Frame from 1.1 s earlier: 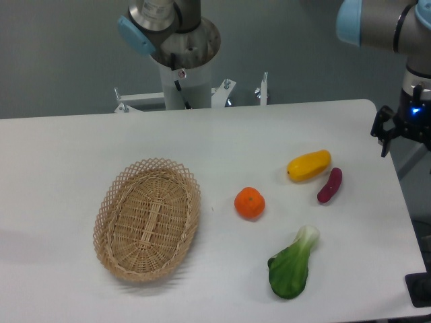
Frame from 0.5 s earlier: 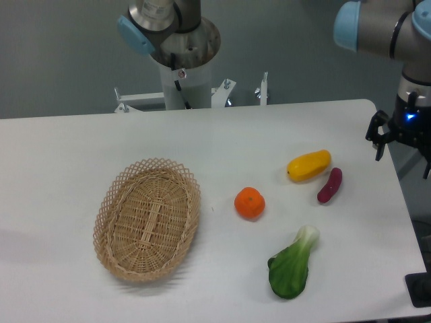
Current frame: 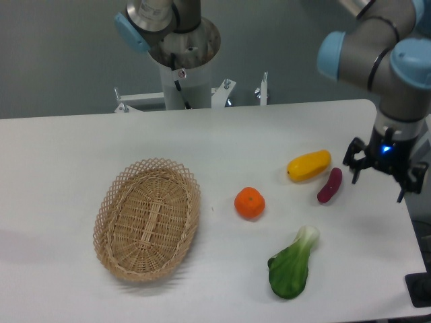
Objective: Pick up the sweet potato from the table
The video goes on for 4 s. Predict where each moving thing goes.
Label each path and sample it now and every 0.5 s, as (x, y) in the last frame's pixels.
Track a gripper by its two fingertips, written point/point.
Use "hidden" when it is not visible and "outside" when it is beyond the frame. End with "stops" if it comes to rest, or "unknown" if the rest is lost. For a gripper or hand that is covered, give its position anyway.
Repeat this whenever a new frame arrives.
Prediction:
purple sweet potato: (330, 186) (330, 186) (330, 186) (330, 186) (330, 186) (339, 192) (352, 197) (366, 194) (369, 176)
gripper: (401, 196)/(359, 179) (380, 211)/(343, 195) (361, 207)/(327, 192) (351, 201)/(318, 185) (345, 200)/(319, 188) (341, 199)/(330, 194) (358, 204)/(348, 200) (369, 204)/(358, 200) (373, 185)/(362, 180)

